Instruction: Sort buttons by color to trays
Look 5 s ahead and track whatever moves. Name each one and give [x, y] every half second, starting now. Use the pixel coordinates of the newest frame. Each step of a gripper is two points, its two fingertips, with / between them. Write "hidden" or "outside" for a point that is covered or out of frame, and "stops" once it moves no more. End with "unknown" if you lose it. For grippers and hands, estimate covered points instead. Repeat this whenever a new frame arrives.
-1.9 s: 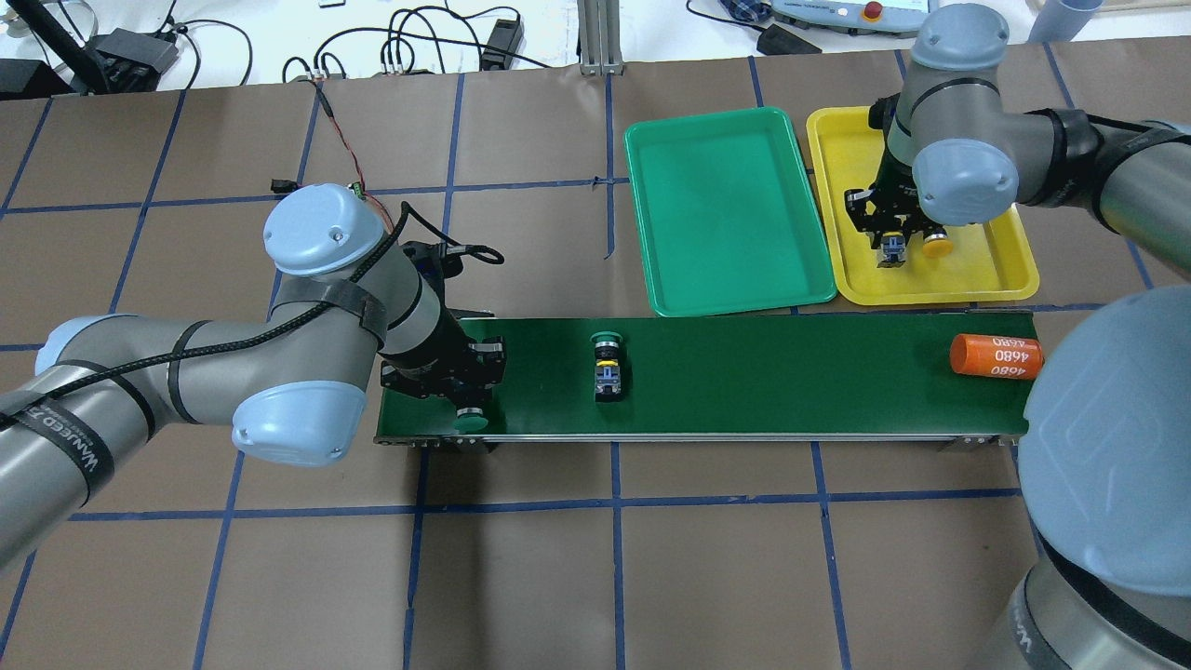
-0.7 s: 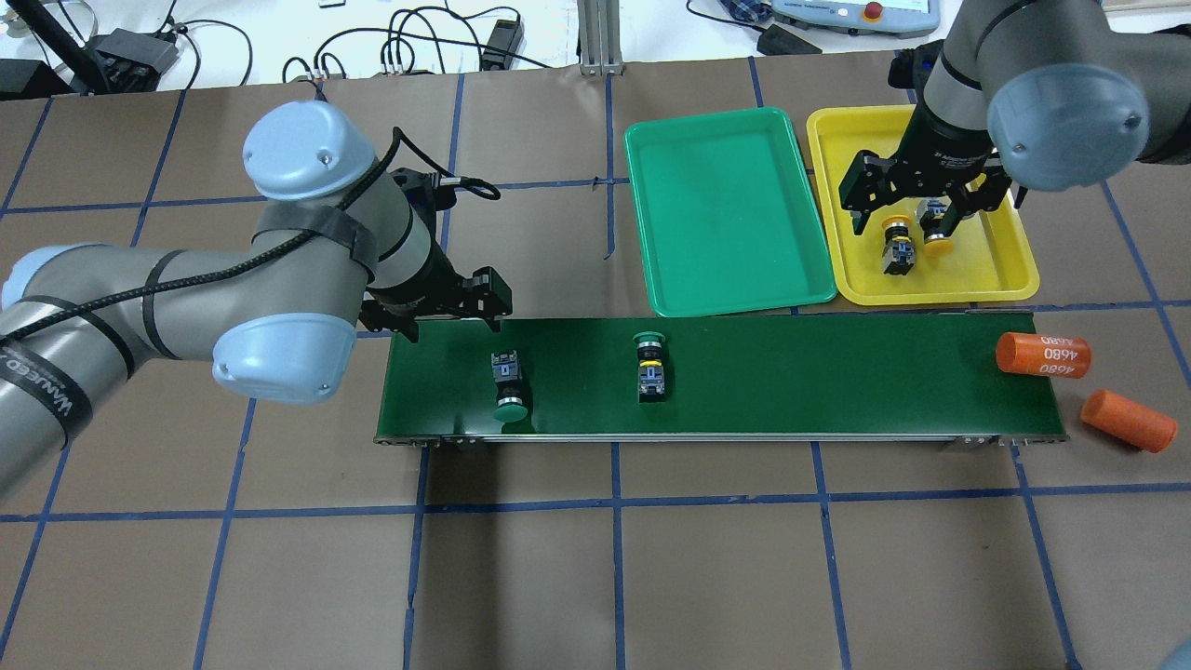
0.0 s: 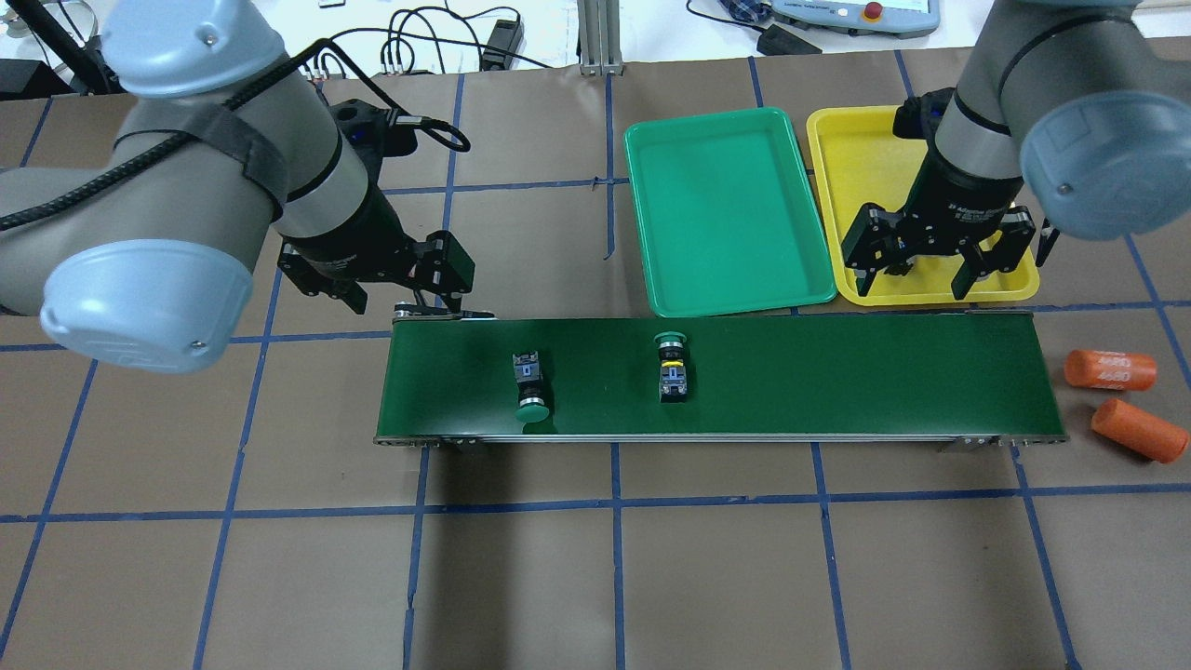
green push button with yellow band: [672, 367] [687, 367] [703, 367] [723, 367] [740, 365] [749, 349] [759, 299] [776, 219] stops
green push button with black body: [530, 387] [546, 387] [561, 387] [581, 387] [598, 387] [615, 387] [632, 387] [647, 387] [665, 387] [682, 385] [699, 385]
orange cylinder with white print: [1109, 370] [1113, 344] [1117, 321] [1117, 333] hidden hidden [1120, 350] [1120, 350] hidden hidden [1120, 350]
robot's left gripper: [361, 303]/[447, 301] [217, 244]/[315, 232] [212, 213]/[313, 205] [234, 201]/[332, 199] [236, 200]/[333, 195] [235, 197]/[333, 191] stops
robot's right gripper: [863, 292]/[950, 295] [798, 312]/[882, 320] [730, 332]/[808, 335] [702, 348]/[777, 351] [702, 363]/[772, 366] [729, 364]/[755, 365] [744, 295]/[771, 296] [763, 215]/[788, 215] [763, 223]/[786, 222] [758, 230]/[796, 227] [760, 212]/[827, 207]

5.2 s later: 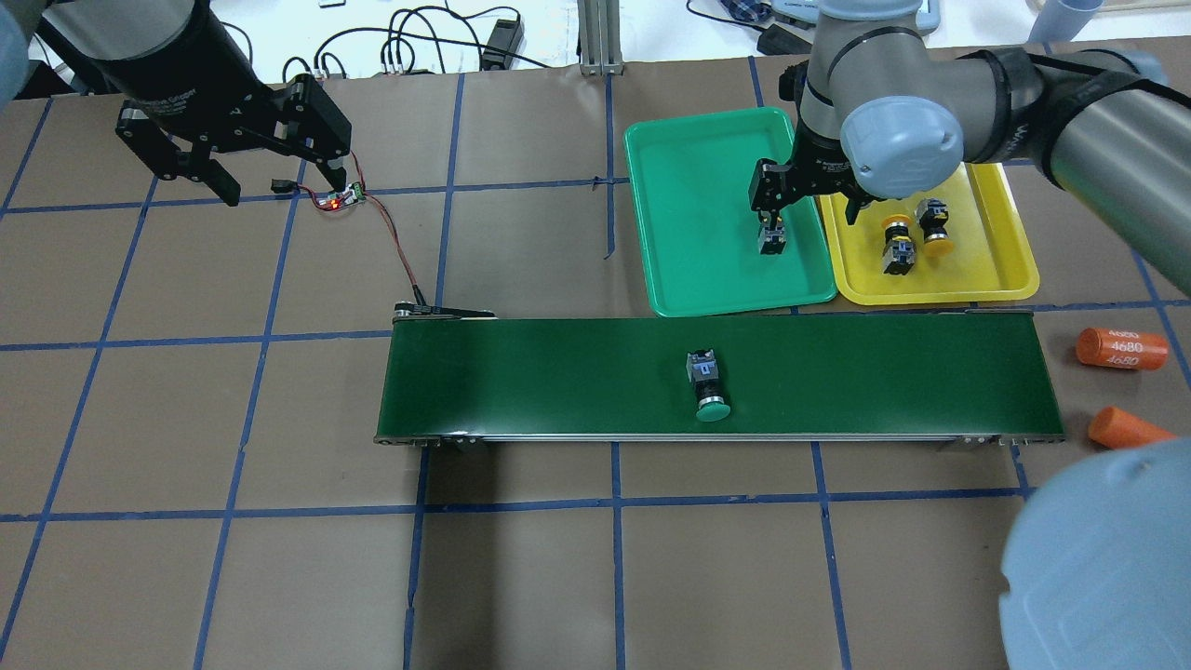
green push button with black body: [707, 385] [718, 385] [735, 385] [758, 385] [769, 381] [769, 349] [754, 262] [738, 218] [730, 215] stops
robot's right gripper: [774, 224]/[846, 219] [776, 300]/[853, 298] [743, 333]/[818, 336] [727, 354]/[798, 355] [744, 366]/[783, 366] [756, 332]/[783, 331] [743, 238]/[769, 238] [723, 195]/[746, 195] [716, 191]/[738, 190] [712, 190]/[763, 189] [740, 165]/[811, 167]

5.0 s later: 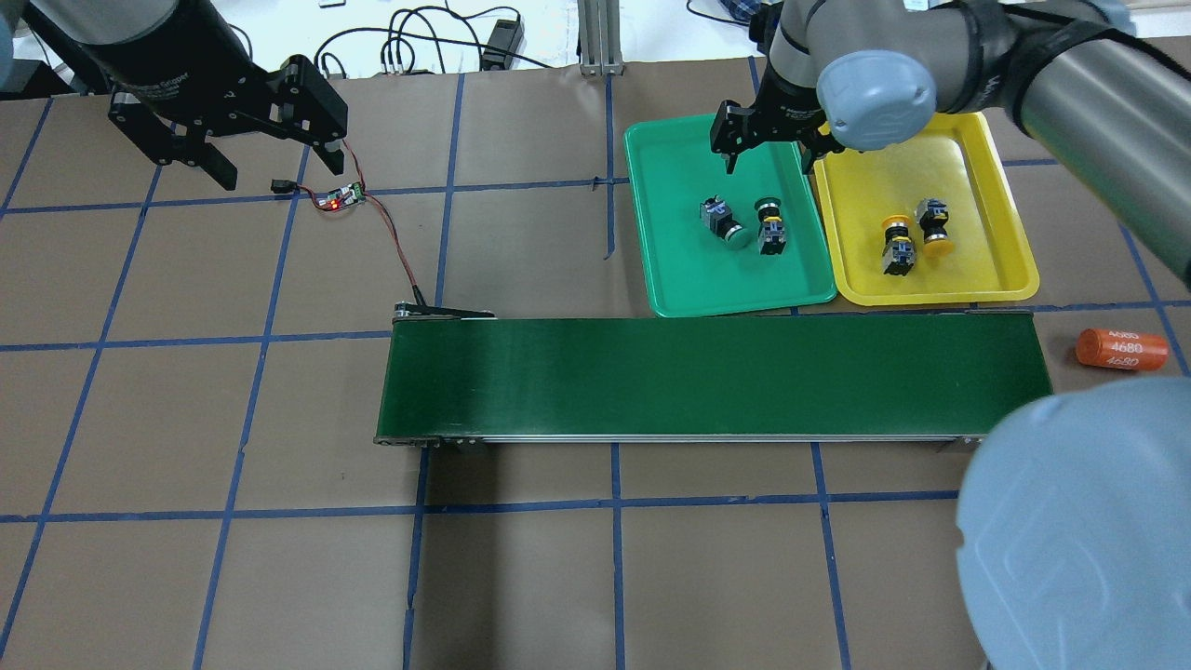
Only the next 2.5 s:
robot's right gripper: [737, 166]/[807, 167] [790, 205]/[876, 207] [833, 272]/[934, 277] [839, 279]/[942, 285] stops

